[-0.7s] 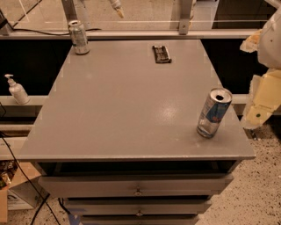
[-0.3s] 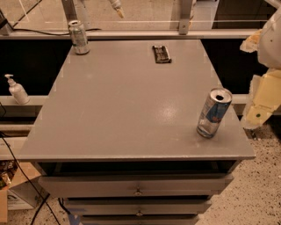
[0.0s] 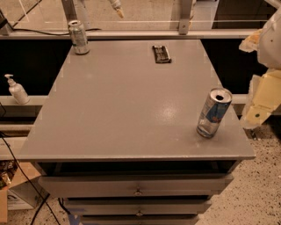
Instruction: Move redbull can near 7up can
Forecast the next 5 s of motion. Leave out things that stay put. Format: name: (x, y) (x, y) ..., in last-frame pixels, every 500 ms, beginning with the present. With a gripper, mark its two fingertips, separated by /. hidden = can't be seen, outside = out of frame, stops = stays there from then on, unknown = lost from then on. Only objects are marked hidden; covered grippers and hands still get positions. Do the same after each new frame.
blue and silver Red Bull can: (214, 113) (214, 113) (214, 113) (214, 113) (214, 113) (210, 109) (198, 96) (188, 86) (189, 87) (175, 73) (158, 56)
robot gripper: (245, 125)/(240, 47) (234, 127)/(230, 55) (229, 129)/(228, 61) (224, 132)/(227, 67) (212, 129)/(220, 81) (204, 114)/(208, 85) (190, 98)/(194, 77) (180, 87)/(183, 67) (180, 88)/(184, 68) (167, 74)/(171, 54) (151, 56)/(155, 38)

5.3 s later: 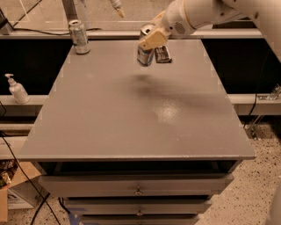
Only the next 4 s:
blue and silver Red Bull can: (146, 45) (133, 41) (124, 40) (116, 40) (111, 40) (106, 41) (102, 43) (100, 43) (98, 43)
robot gripper: (140, 44)/(144, 28) (125, 38)/(130, 24) (116, 37)/(120, 25) (108, 37)/(113, 25) (103, 36)/(107, 25) (98, 36)/(103, 26) (93, 37)/(98, 27) (90, 39)/(95, 28) (86, 40)/(91, 27)

